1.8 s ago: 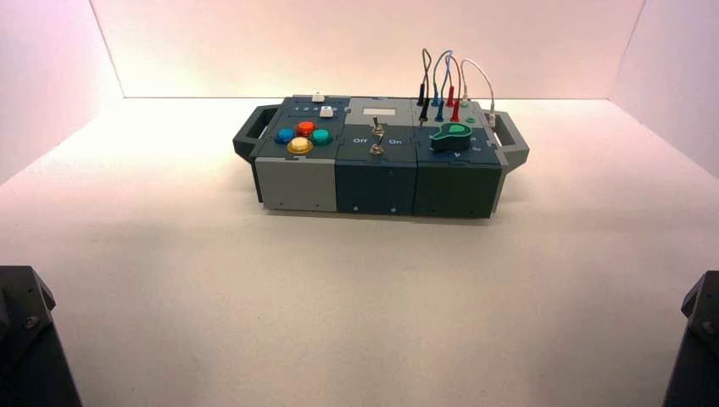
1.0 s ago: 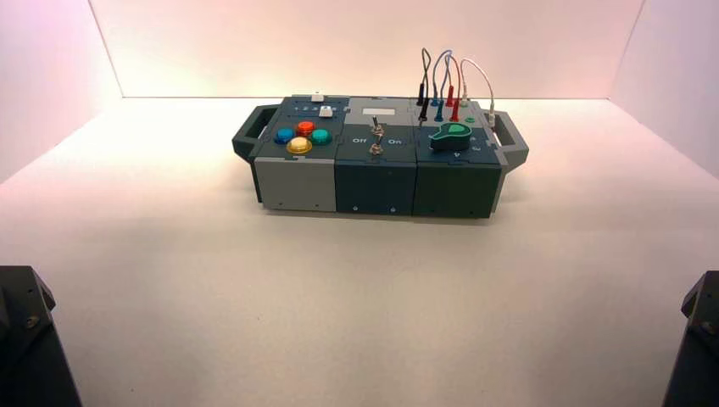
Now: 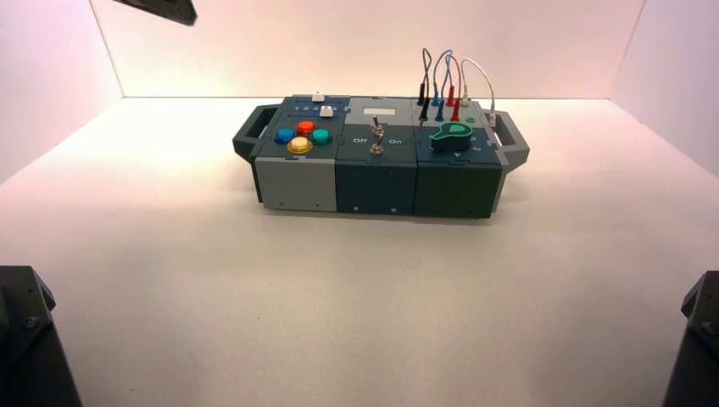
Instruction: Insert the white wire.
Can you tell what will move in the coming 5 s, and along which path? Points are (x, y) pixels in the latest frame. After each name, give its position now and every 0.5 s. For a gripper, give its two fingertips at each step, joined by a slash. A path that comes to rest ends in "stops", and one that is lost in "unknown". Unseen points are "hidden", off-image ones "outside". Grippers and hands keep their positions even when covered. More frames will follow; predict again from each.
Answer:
robot's left gripper: (184, 19)/(185, 19) (212, 34)/(213, 35) (237, 30)/(237, 30) (250, 22)/(250, 22) (248, 36)/(248, 36) stops
robot's right gripper: outside (542, 6)/outside (516, 40)/(583, 32) (504, 71)/(568, 60) (491, 90)/(550, 79) (482, 94)/(536, 84) (482, 107)/(531, 96) (486, 110)/(524, 101) (503, 106)/(503, 106) (508, 93)/(508, 93) (504, 80)/(504, 80)

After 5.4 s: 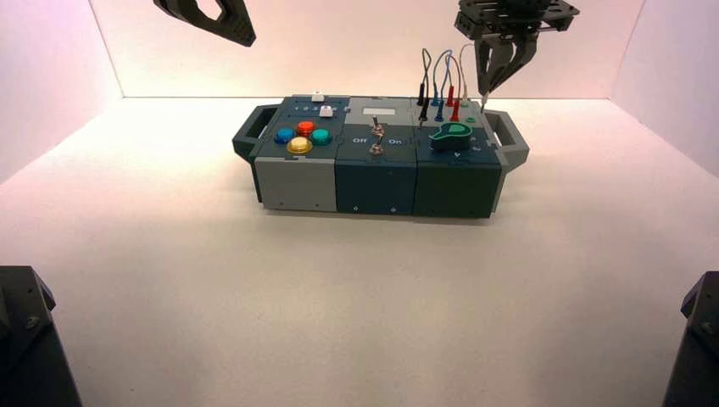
robot's left gripper: (245, 38)/(245, 38) (243, 33)/(244, 33) (242, 35)/(242, 35) (241, 34)/(241, 34) (240, 32)/(240, 32) (238, 30)/(239, 30) stops
robot's right gripper: (494, 80)/(494, 80) (488, 74)/(488, 74) (484, 81)/(484, 81) (484, 88)/(484, 88) (482, 89)/(482, 89) (483, 87)/(483, 87) (484, 82)/(484, 82) (482, 82)/(482, 82) (482, 88)/(482, 88) (481, 98)/(481, 98) (468, 111)/(492, 106)

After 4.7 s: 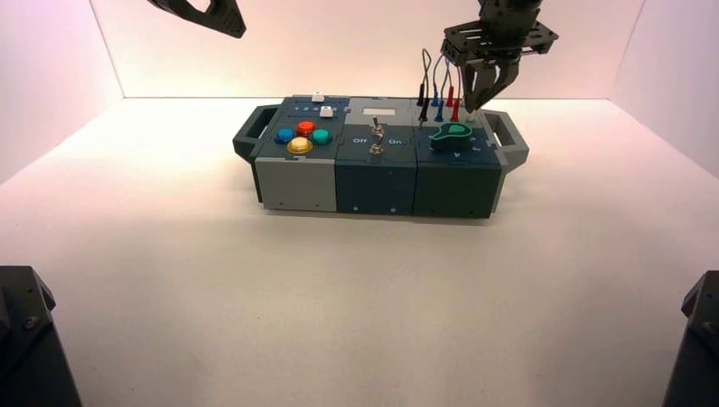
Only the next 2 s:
robot's left gripper: (234, 29)/(234, 29) (234, 34)/(234, 34) (216, 32)/(216, 32) (211, 38)/(211, 38) (210, 37)/(211, 37)
robot's right gripper: (480, 102)/(480, 102) (461, 113)/(492, 106) (469, 86)/(504, 79) (488, 62)/(525, 55) (491, 50)/(529, 43)

